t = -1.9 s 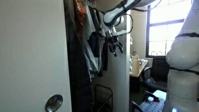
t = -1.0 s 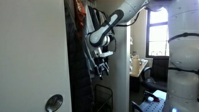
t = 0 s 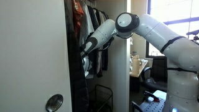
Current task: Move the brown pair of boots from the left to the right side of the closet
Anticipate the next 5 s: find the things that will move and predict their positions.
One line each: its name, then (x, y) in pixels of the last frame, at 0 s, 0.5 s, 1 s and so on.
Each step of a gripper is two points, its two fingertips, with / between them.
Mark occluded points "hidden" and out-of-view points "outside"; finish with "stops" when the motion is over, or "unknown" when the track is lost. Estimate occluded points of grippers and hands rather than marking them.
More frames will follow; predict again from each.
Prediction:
gripper: (83, 95)/(79, 101) (75, 97)/(72, 104) (71, 100)/(68, 107) (68, 103)/(67, 110) (69, 105)/outside (67, 108)/outside (64, 108)/outside (65, 107)/outside (67, 104)/(63, 111) (68, 101)/(64, 109) (70, 102)/(66, 109)

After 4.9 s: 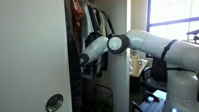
gripper: (69, 102)/(65, 109) (72, 103)/(69, 111) (73, 105)/outside (74, 106)/outside (73, 109)/outside outside outside outside (59, 108)/(58, 109) (59, 100)/(58, 100) (63, 94)/(62, 94)

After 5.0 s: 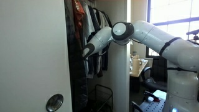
brown pair of boots: hidden hidden hidden (92, 85) (97, 82) (99, 85) (101, 88) (101, 90) stops
gripper: (63, 94)/(62, 94) (71, 87)/(71, 87) (81, 81)/(80, 81) (91, 76)/(90, 77) (97, 76)/(97, 76) (100, 81)/(100, 81) (103, 82)/(103, 82) (102, 84)/(102, 84) (101, 85)/(101, 85) (100, 84)/(100, 84) (100, 83)/(100, 83)

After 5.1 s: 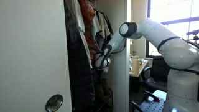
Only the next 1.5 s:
brown pair of boots: (101, 90) (103, 94) stops
gripper: (100, 82)/(99, 83) (99, 78)/(98, 81) (98, 74)/(95, 78) (101, 70)/(97, 73)

